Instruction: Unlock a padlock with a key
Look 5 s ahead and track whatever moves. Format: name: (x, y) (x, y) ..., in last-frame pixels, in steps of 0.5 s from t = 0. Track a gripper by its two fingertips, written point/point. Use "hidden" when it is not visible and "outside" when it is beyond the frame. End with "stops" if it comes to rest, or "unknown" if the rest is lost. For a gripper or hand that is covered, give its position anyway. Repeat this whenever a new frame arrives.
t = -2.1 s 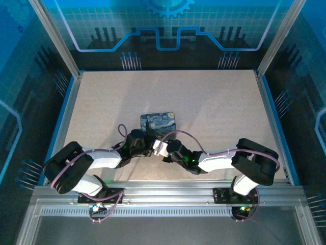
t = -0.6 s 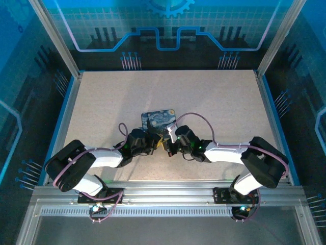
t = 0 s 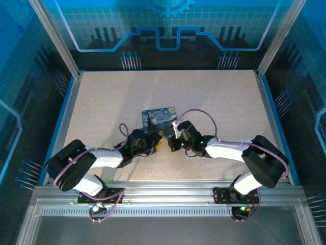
small silver key: hidden (171, 137) (170, 138) (167, 139) (161, 139) stops
robot's left gripper: (160, 140)/(162, 136) (156, 142)/(160, 136) (145, 141)/(150, 133) (138, 140)/(144, 131) (135, 138)/(143, 129) (138, 132)/(148, 123) (143, 127)/(152, 120) (146, 127)/(153, 121) stops
robot's right gripper: (170, 137)/(170, 137) (173, 135)/(173, 135) (171, 137)/(172, 137) (171, 139)/(173, 139) (171, 134)/(177, 135) (169, 133)/(178, 132) (166, 130)/(174, 131) (163, 129)/(171, 129) (162, 129)/(169, 129) (163, 129)/(168, 130) (165, 131)/(168, 131)

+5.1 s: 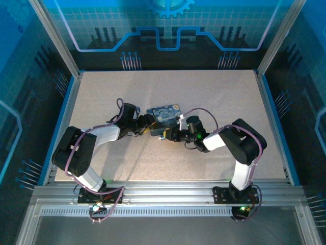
small blue padlock: (164, 136) (164, 136) (166, 136) (167, 136) (169, 135) (172, 135) (177, 138) (182, 146) (185, 157) (184, 159) (183, 160)
small silver key: (160, 138) (160, 138) (162, 139) (164, 138) (165, 138) (169, 137) (173, 141) (179, 150) (182, 161) (182, 163) (180, 165)
robot's left gripper: (148, 126)/(154, 120) (148, 125)/(154, 120) (148, 126)/(154, 121) (148, 126)/(154, 121) (148, 127)/(154, 121) (147, 128)/(154, 121) (138, 125)/(151, 117) (132, 129)/(145, 123) stops
robot's right gripper: (165, 131)/(168, 131) (168, 131)/(168, 131) (169, 131)/(169, 131) (172, 131)/(172, 131) (173, 131)/(173, 131) (176, 130)/(176, 130) (181, 133)/(181, 133) (187, 142)/(187, 142) (189, 152)/(189, 152) (188, 154)/(188, 154) (186, 154)/(186, 154)

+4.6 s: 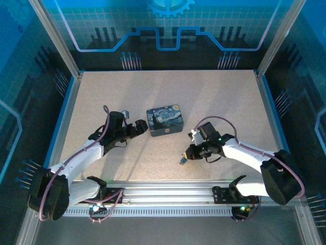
robot's left gripper: (130, 131)/(145, 125) (131, 131)/(145, 125) (131, 131)/(145, 126) (130, 131)/(144, 125) (127, 130)/(141, 124) (116, 126)/(131, 120) (97, 120)/(116, 114) (95, 119)/(114, 116) (95, 119)/(114, 116) (99, 117)/(117, 114) (102, 114)/(120, 113)
robot's right gripper: (187, 154)/(187, 154) (186, 154)/(186, 154) (184, 154)/(185, 154) (183, 153)/(186, 153) (185, 147)/(189, 146) (196, 129)/(205, 128) (218, 119)/(237, 122) (218, 117)/(238, 119) (217, 116)/(235, 116) (212, 115)/(229, 113) (212, 113)/(229, 111)

